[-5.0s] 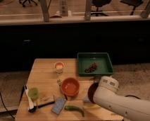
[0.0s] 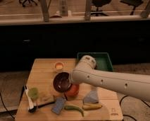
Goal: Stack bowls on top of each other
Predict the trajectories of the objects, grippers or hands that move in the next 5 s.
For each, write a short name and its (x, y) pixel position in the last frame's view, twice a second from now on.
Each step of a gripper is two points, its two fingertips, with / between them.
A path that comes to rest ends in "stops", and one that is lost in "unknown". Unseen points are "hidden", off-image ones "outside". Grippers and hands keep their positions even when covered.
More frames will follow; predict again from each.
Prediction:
dark brown bowl: (63, 82) (62, 82) (62, 82) (61, 82) (60, 82) (61, 82) (64, 82) (67, 81) (69, 81) (70, 83) (71, 85)
robot's right gripper: (73, 84)/(71, 84) (72, 83)/(70, 84) (71, 83)/(69, 83) (71, 83)/(69, 83) (71, 83)/(69, 83) (70, 83)/(68, 84) (73, 83)/(71, 83) (76, 83)/(75, 83) (80, 84)/(75, 83) (84, 86)/(70, 83) (84, 86)/(70, 83)

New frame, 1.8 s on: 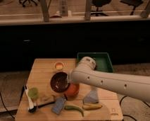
dark brown bowl: (60, 82) (60, 83) (63, 82) (66, 81) (69, 81) (70, 82) (71, 84) stops
robot's right gripper: (71, 83)/(69, 83) (70, 83)/(68, 83) (73, 83)/(71, 83) (75, 83)/(73, 83) (78, 84)/(76, 83) (83, 85)/(72, 83) (84, 86)/(70, 83) (84, 86)/(70, 83) (84, 86)/(70, 83) (84, 84)/(70, 81) (84, 84)/(70, 81)

